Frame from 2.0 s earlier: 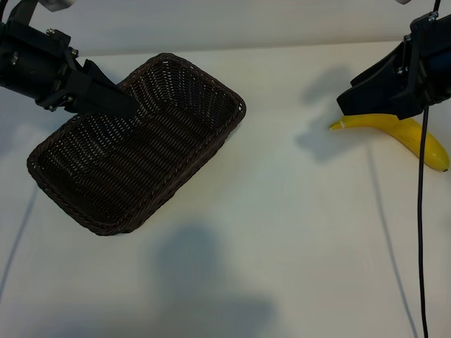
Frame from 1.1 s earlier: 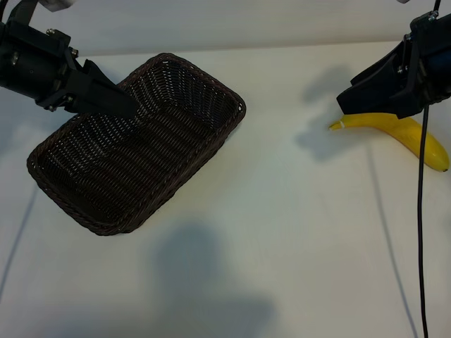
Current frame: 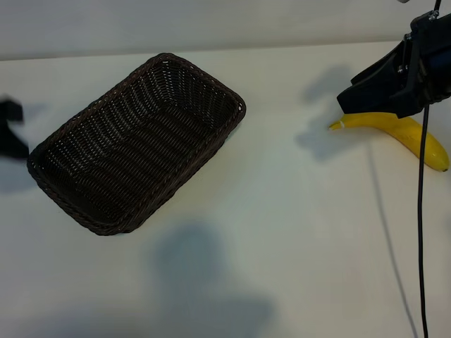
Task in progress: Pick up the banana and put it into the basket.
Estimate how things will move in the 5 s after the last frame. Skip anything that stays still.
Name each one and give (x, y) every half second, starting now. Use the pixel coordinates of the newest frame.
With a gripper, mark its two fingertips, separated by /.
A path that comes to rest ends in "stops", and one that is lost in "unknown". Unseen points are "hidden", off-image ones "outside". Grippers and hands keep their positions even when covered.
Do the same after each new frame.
dark brown wicker basket: (137, 144) (137, 145) (148, 153) (158, 161) (161, 120) (233, 131) (228, 153) (232, 143) (238, 140) stops
robot's left gripper: outside/(22, 149) (10, 192)/(38, 176) (40, 189)/(63, 171) (68, 197)/(77, 190) (68, 137)/(78, 134) (153, 131)/(162, 129) (152, 149)/(161, 147) (155, 143)/(163, 141) (140, 126)/(170, 120) (121, 82)/(152, 80) (95, 134)/(121, 131)
robot's right gripper: (344, 104)/(356, 89) (344, 103)/(356, 88) (344, 103)/(356, 88) (344, 101)/(356, 86) (343, 99)/(357, 85) (343, 99)/(356, 85) (342, 100)/(355, 86) (342, 100)/(355, 86) (342, 100)/(354, 86) (341, 98)/(354, 85) (378, 126)/(390, 107)

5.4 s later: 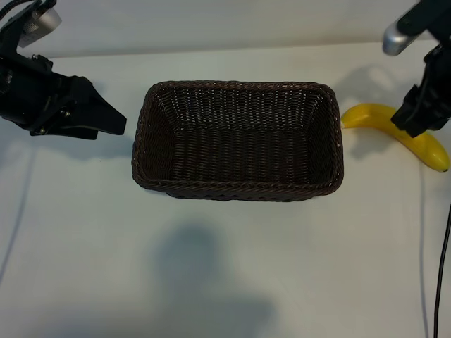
yellow banana: (396, 130) (396, 130) (396, 130) (399, 108) (404, 78) (382, 68) (313, 95) (248, 121) (248, 142) (237, 158) (237, 158)
robot's left gripper: (98, 131)/(123, 127) (101, 130)/(125, 125) (100, 129)/(125, 125) (100, 126)/(125, 122) (100, 124)/(125, 120) (101, 129)/(125, 125) (101, 134)/(126, 129) (102, 135)/(126, 131) (102, 135)/(126, 130) (109, 130)/(131, 126) (109, 130)/(131, 126)
robot's right gripper: (399, 124)/(418, 104) (390, 143)/(410, 123) (391, 133)/(412, 112) (394, 140)/(414, 120) (402, 141)/(417, 127) (380, 69)/(399, 59) (277, 104)/(293, 89) (249, 130)/(265, 117) (254, 119)/(279, 99) (267, 107)/(287, 83) (306, 151)/(324, 125)

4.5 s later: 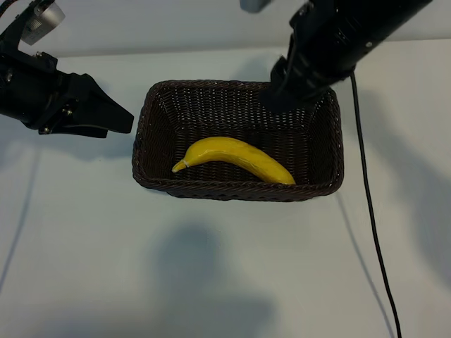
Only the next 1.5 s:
robot's left gripper: (109, 130)/(131, 126) (108, 130)/(131, 126) (109, 131)/(131, 128) (108, 137)/(130, 135)
robot's right gripper: (266, 105)/(287, 81) (305, 153)/(323, 127) (320, 122)/(340, 95) (334, 101)/(357, 79)

